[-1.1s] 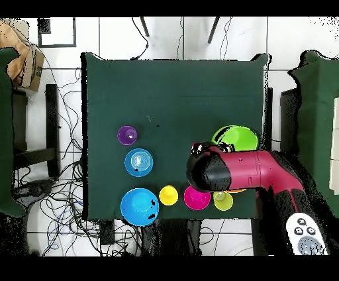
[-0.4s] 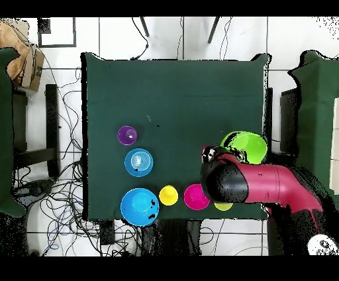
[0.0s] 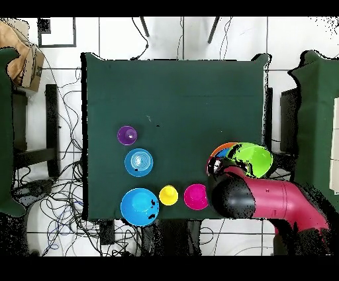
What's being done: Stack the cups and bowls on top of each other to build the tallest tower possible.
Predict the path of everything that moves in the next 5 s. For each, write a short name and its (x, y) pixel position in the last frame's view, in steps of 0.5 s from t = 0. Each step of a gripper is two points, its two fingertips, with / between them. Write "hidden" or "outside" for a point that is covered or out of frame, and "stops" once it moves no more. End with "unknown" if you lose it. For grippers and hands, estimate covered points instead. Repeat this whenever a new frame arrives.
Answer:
green bowl: (250, 160) (247, 166) (248, 168) (250, 169) (251, 176) (251, 182) (253, 190) (252, 198) (248, 201) (247, 200) (247, 196)
gripper: (226, 157)/(226, 157) (223, 163)/(223, 163) (225, 164)/(225, 164) (226, 164)/(226, 164) (228, 173)/(228, 173) (228, 179)/(228, 179) (231, 184)/(231, 184) (227, 193)/(227, 193) (225, 198)/(225, 198) (224, 196)/(224, 196) (224, 191)/(224, 191)

